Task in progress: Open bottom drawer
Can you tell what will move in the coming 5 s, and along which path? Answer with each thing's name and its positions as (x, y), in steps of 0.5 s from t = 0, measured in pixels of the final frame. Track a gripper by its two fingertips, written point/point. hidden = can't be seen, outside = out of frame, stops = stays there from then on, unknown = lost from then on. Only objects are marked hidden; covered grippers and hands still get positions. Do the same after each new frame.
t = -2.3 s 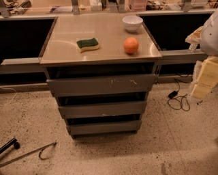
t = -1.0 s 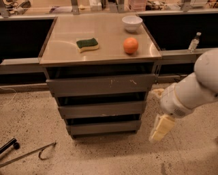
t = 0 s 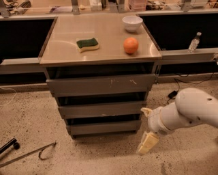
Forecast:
white robot gripper with yellow fingers: (141, 109)/(139, 153) (135, 120)/(131, 158) (128, 130)/(122, 162) (124, 128)/(118, 159) (120, 126)/(111, 153) (120, 126)/(109, 150) (119, 126)/(108, 149) (118, 120)/(107, 143) (116, 117)/(105, 139) (115, 117)/(104, 138) (114, 118)/(103, 139)

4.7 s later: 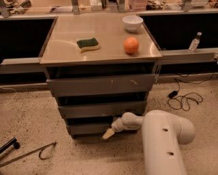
gray drawer: (104, 125) (104, 125) (104, 125) (104, 128) (104, 130) (105, 133) (105, 137) (106, 139) (106, 141) (106, 143) (106, 145)
white robot gripper with yellow fingers: (114, 117)/(103, 138) (113, 118)/(103, 139) (112, 119)/(102, 140) (113, 123)/(104, 144) (113, 127)/(105, 149) (114, 133)/(107, 155) (118, 140)/(110, 163) (117, 143)/(109, 167) (117, 146)/(109, 171) (118, 151)/(111, 174) (119, 156)/(113, 174)

